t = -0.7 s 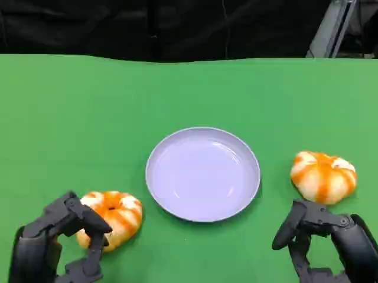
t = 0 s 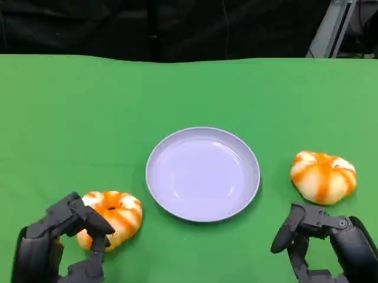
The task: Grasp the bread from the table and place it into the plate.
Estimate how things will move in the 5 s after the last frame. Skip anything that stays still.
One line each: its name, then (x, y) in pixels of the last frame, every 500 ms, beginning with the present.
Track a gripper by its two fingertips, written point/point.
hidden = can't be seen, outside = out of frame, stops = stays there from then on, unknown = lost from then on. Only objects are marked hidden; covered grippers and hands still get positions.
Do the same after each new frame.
orange striped bread: (109, 221) (109, 221) (109, 221) (109, 221) (114, 205) (123, 185) (149, 164) (181, 160) (201, 176) (208, 189) (208, 189)
left robot gripper: (99, 232)/(114, 231) (119, 235)/(133, 203) (122, 244)/(133, 201) (122, 255)/(129, 205) (123, 234)/(133, 196) (131, 208)/(146, 181) (155, 189)/(172, 163) (184, 187)/(202, 157) (198, 206)/(222, 154) (197, 217)/(217, 140) (179, 215)/(187, 148)
right robot gripper: (300, 235)/(272, 251) (292, 241)/(267, 260) (289, 241)/(265, 261) (288, 241)/(263, 260) (289, 241)/(264, 260) (289, 241)/(265, 260) (289, 241)/(265, 260) (289, 241)/(265, 261) (289, 241)/(265, 261) (290, 241)/(265, 261) (292, 241)/(268, 260)

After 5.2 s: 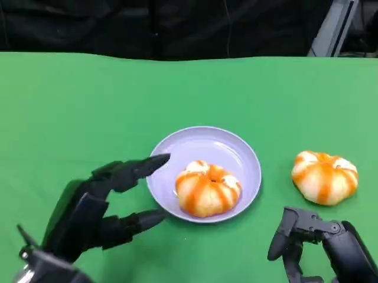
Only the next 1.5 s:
left robot gripper: (167, 213)/(170, 155) (129, 231)/(133, 206) (83, 231)/(106, 224) (78, 237)/(98, 236)
right robot gripper: (294, 241)/(269, 259) (300, 239)/(274, 254) (309, 241)/(284, 251) (309, 239)/(283, 248)

